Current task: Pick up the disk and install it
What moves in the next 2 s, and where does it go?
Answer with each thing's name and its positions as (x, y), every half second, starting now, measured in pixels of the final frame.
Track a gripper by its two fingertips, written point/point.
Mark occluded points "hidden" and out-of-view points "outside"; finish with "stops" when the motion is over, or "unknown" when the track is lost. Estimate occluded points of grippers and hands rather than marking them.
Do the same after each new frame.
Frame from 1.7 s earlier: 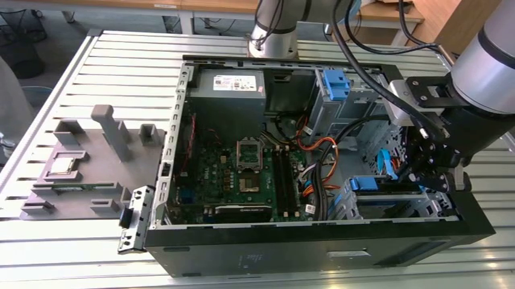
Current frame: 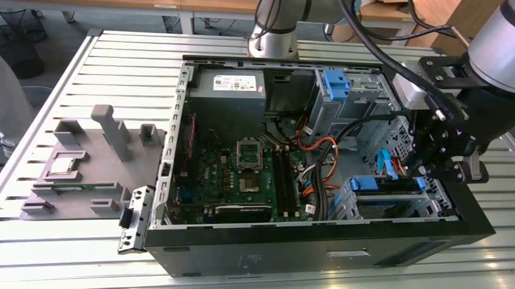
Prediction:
gripper: (414, 164)/(418, 173) (415, 163)/(419, 172) (405, 164)/(409, 173) stops

